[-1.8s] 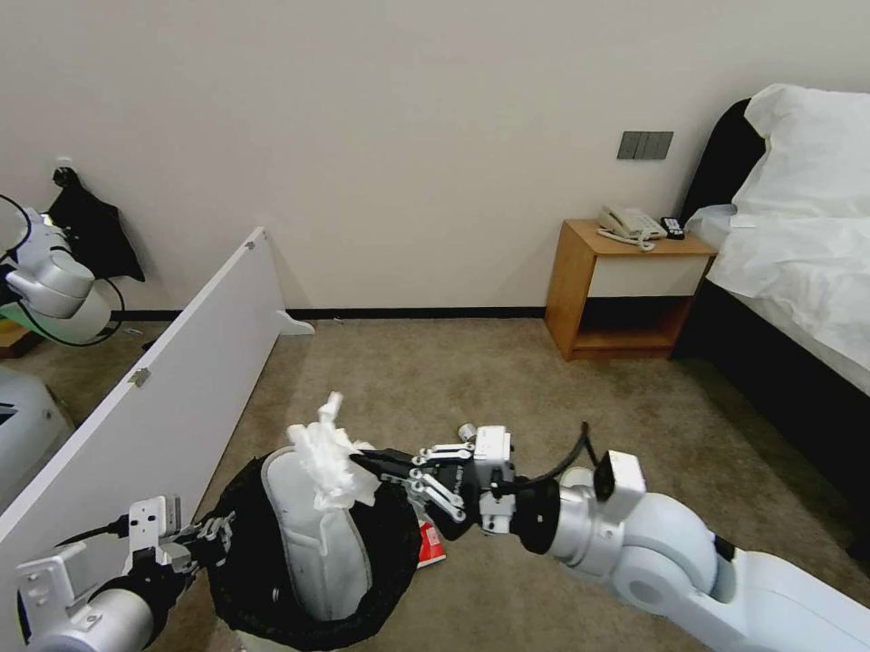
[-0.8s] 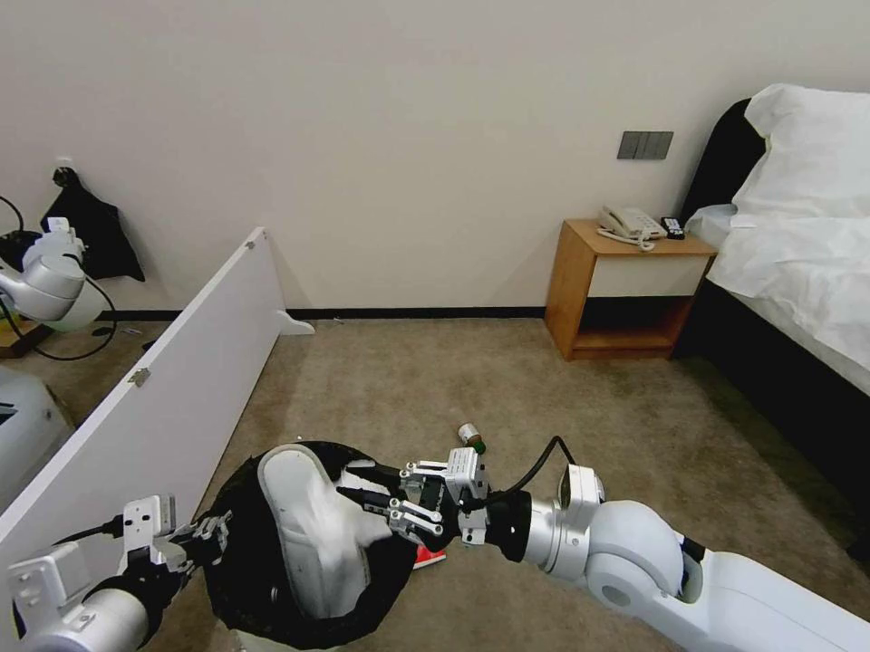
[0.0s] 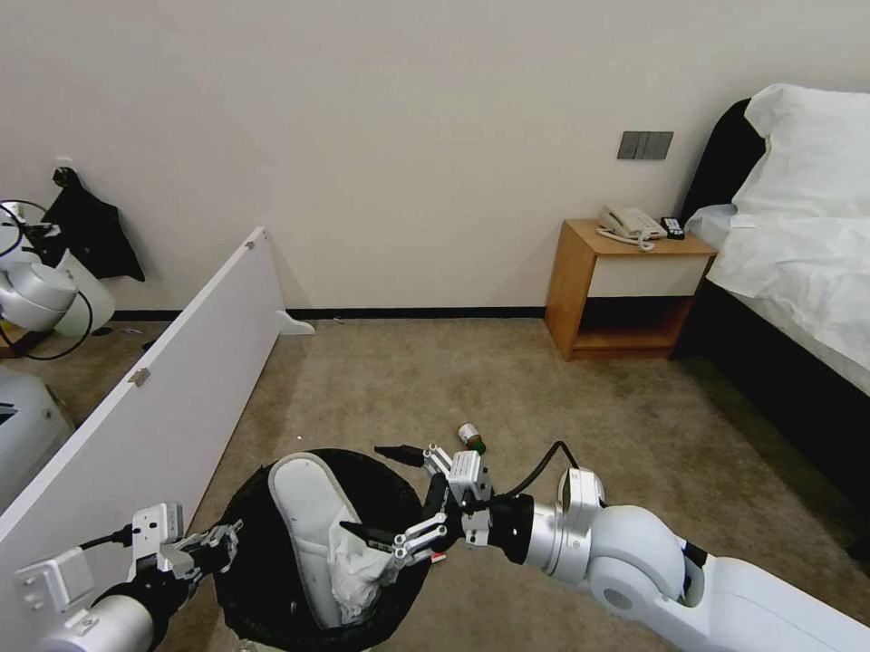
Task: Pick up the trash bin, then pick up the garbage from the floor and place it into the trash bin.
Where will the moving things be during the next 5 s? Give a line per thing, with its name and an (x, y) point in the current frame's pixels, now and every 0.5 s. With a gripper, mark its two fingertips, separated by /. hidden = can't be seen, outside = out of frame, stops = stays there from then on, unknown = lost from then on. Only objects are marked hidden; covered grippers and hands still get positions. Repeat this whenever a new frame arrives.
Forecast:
trash bin with black liner: (322, 566) (294, 547) (265, 539) (272, 538) (275, 531) (277, 526) (277, 523) (276, 523) (274, 526) stops
crumpled white tissue: (363, 568) (333, 549) (309, 539) (315, 539) stops
white slipper: (319, 542) (290, 522) (260, 515) (266, 513) (270, 508) (272, 504) (273, 503) (272, 502) (270, 504) stops
robot's left gripper: (239, 517)/(243, 516) (205, 503)/(209, 501) (175, 500)/(179, 498) (182, 498)/(187, 496) (187, 490)/(192, 489) (188, 485)/(193, 483) (189, 482)/(194, 481) (188, 482)/(193, 481) (188, 487)/(192, 486) stops
robot's right gripper: (382, 451)/(349, 524) (476, 411)/(431, 445) (566, 406)/(513, 421) (649, 444)/(587, 458) (712, 483)/(638, 491) (761, 523)/(679, 524) (786, 583)/(708, 582) (793, 600)/(721, 599) (752, 609)/(690, 608) stops

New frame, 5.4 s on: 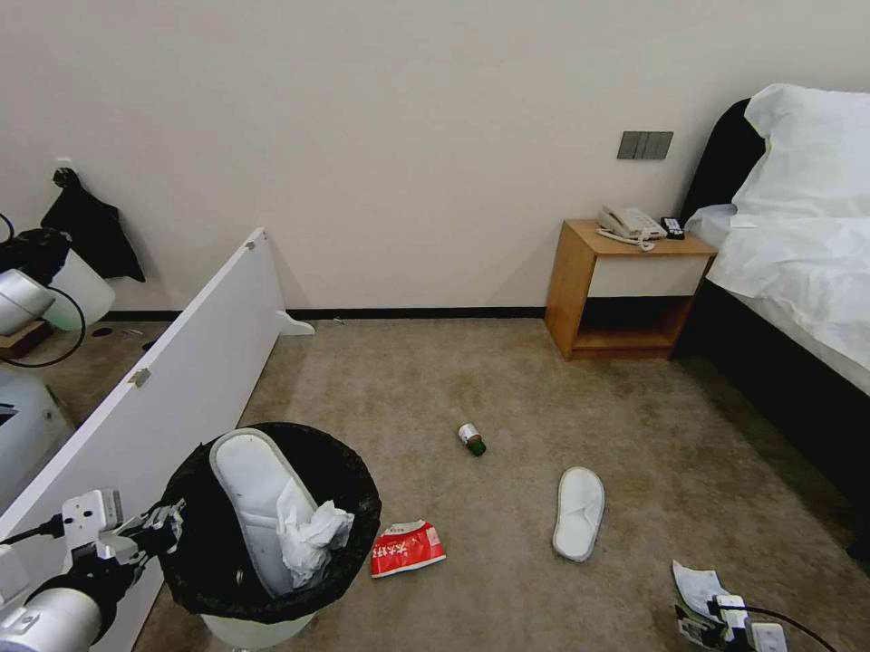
trash bin with black liner: (269, 537) (269, 537) (269, 538) (269, 538) (271, 539) (274, 540) (277, 541) (281, 534) (282, 534) stops
light blue face mask: (704, 594) (704, 594) (704, 594) (704, 592) (708, 573) (717, 530) (726, 486) (596, 361) (434, 289) (318, 338) (276, 416)
white slipper: (264, 513) (264, 514) (263, 515) (262, 515) (264, 516) (268, 517) (272, 517) (276, 512) stops
robot's left gripper: (180, 496)/(185, 495) (180, 498)/(184, 496) (179, 498)/(184, 496) (180, 499)/(185, 497) (179, 501)/(183, 499) (181, 501)/(185, 499) (189, 500)/(194, 498) (196, 493)/(200, 492) stops
robot's right gripper: (735, 613)/(679, 610) (738, 611)/(682, 607) (725, 602)/(671, 597) (717, 604)/(675, 599) (716, 604)/(705, 602) (735, 596)/(734, 596) (735, 501)/(735, 501) (616, 375)/(616, 375) (423, 293)/(423, 293) (315, 337)/(315, 338) (293, 441)/(293, 441)

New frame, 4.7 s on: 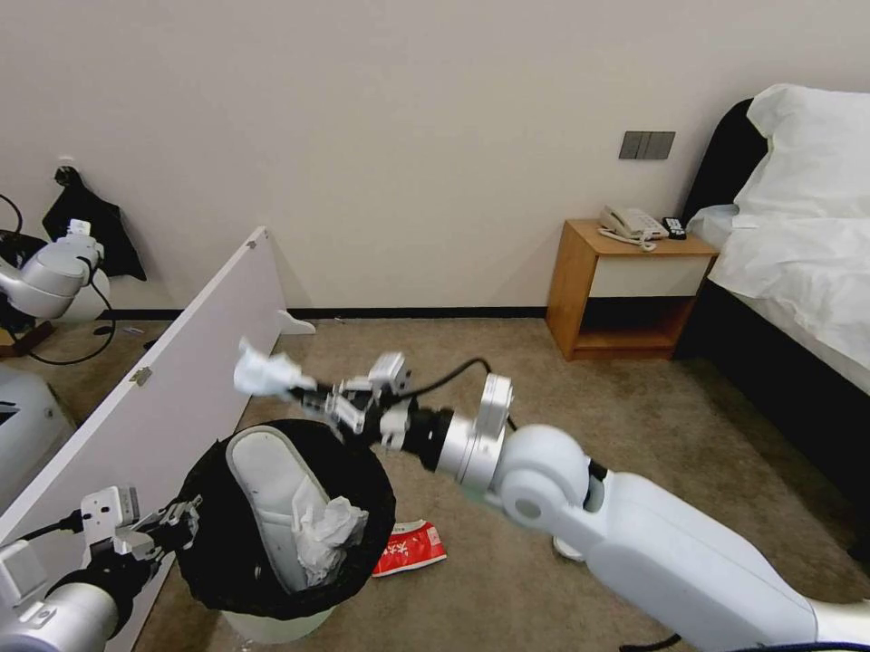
crumpled white tissue: (328, 534) (329, 534) (329, 537) (334, 543) (334, 549) (329, 553) (322, 553) stops
light blue face mask: (270, 374) (278, 440) (279, 461) (281, 506) (273, 572) (261, 585) (254, 582) (254, 581) (255, 580) (254, 576) (253, 573)
trash bin with black liner: (54, 277) (55, 280) (59, 288) (68, 296) (74, 298) (70, 296) (64, 291) stops
robot's right gripper: (289, 380)/(289, 381) (295, 465)/(295, 465) (298, 479)/(297, 479) (305, 467)/(286, 492) (319, 457)/(277, 516) (343, 423)/(299, 477) (476, 362)/(430, 391) (588, 373)/(534, 389) (646, 441)/(587, 450) (662, 497)/(604, 497) (636, 526)/(585, 522)

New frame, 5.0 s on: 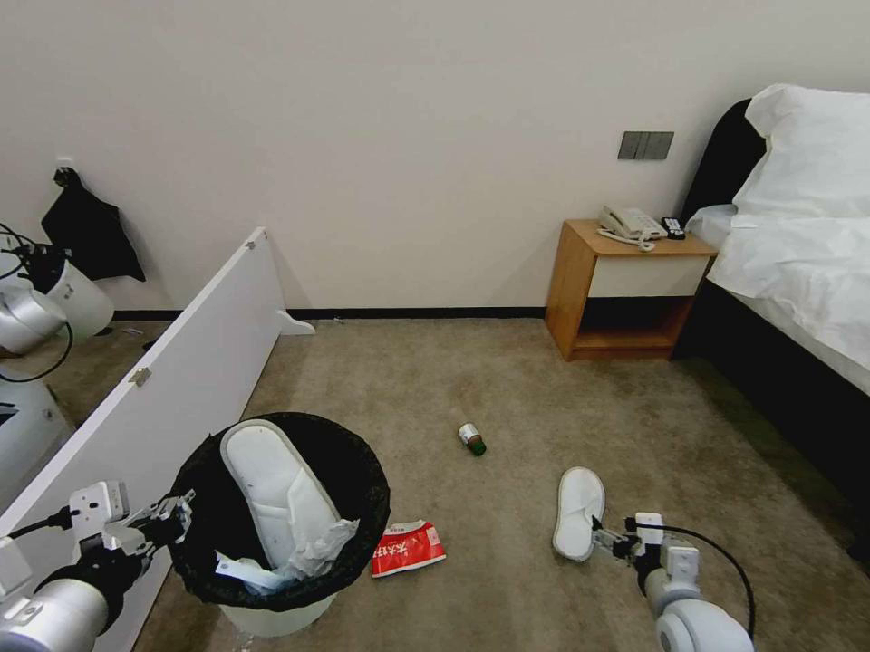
white slipper: (579, 515) (579, 515) (579, 515) (579, 515) (579, 515) (579, 515) (579, 515) (580, 515) (590, 516) (620, 471) (603, 366)
trash bin with black liner: (58, 292) (57, 291) (56, 290) (56, 289) (56, 288) (57, 291) (59, 295) (61, 301) (69, 316) (83, 317) (87, 316)
robot's right gripper: (641, 526)/(589, 521) (617, 527)/(569, 523) (606, 520)/(561, 514) (606, 499)/(563, 489) (603, 499)/(561, 488) (609, 503)/(567, 491) (601, 499)/(583, 493) (597, 499)/(597, 499) (602, 501)/(602, 501) (624, 474)/(624, 474) (639, 340)/(639, 340)

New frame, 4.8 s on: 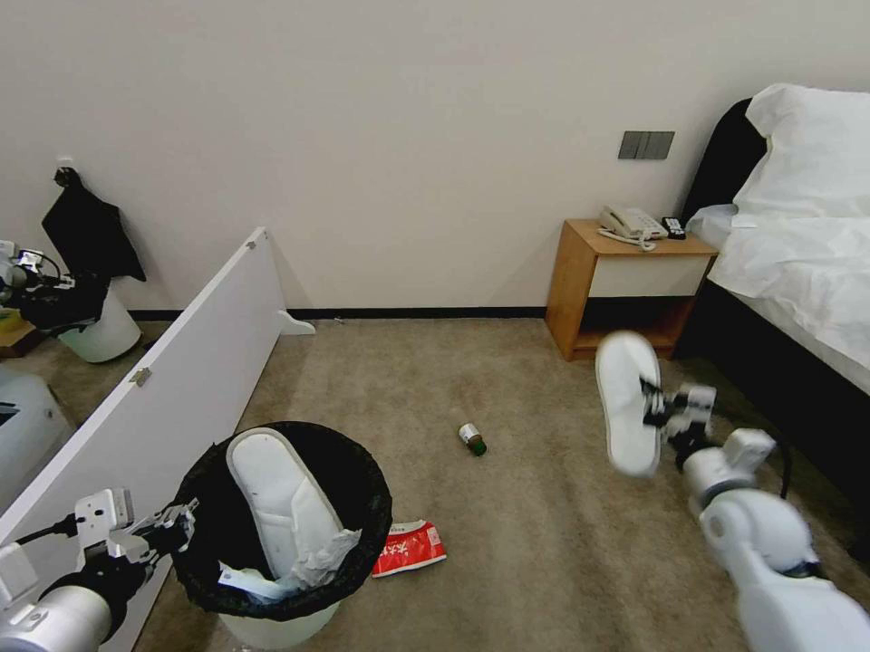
crumpled white tissue: (324, 556) (326, 560) (324, 564) (325, 568) (324, 569) (324, 569) (324, 570) (322, 576) (319, 580) (317, 583) hidden
white slipper: (629, 403) (564, 309) (383, 262) (256, 306) (254, 379) (276, 428) (285, 469) (287, 496) (285, 503) stops
white slipper: (284, 509) (286, 514) (285, 517) (286, 521) (285, 522) (285, 522) (285, 522) (284, 524) stops
robot's right gripper: (643, 388)/(642, 388) (600, 274)/(600, 274) (425, 217)/(425, 217) (274, 279)/(274, 279) (275, 347)/(274, 347) (286, 401)/(286, 401) (291, 438)/(290, 438) (294, 465)/(294, 466) (287, 481)/(287, 481) (289, 496)/(289, 496) (290, 494)/(282, 501)

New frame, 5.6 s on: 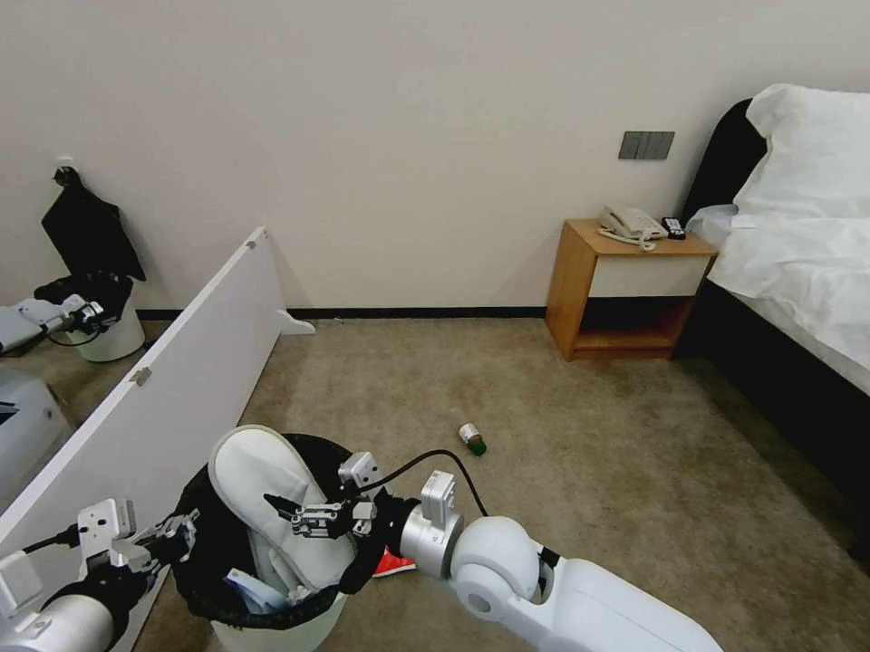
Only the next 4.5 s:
trash bin with black liner: (280, 550) (277, 550) (273, 550) (258, 548) (245, 546) stops
light blue face mask: (257, 591) (256, 591) (252, 592) (237, 592) (224, 589) stops
white slipper: (281, 508) (280, 508) (275, 509) (259, 506) (245, 502) stops
white slipper: (280, 527) (279, 527) (273, 528) (258, 526) (245, 523) stops
robot's left gripper: (195, 507)/(199, 505) (192, 509)/(196, 507) (186, 512)/(190, 510) (169, 514)/(173, 512) (152, 512)/(156, 510) stops
robot's right gripper: (311, 465)/(269, 503) (341, 415)/(289, 458) (416, 361)/(365, 390) (477, 376)/(426, 388) (520, 445)/(467, 459) (538, 515)/(486, 538) (531, 550)/(483, 583) (513, 548)/(468, 580) (513, 532)/(471, 563) (514, 520)/(475, 550)

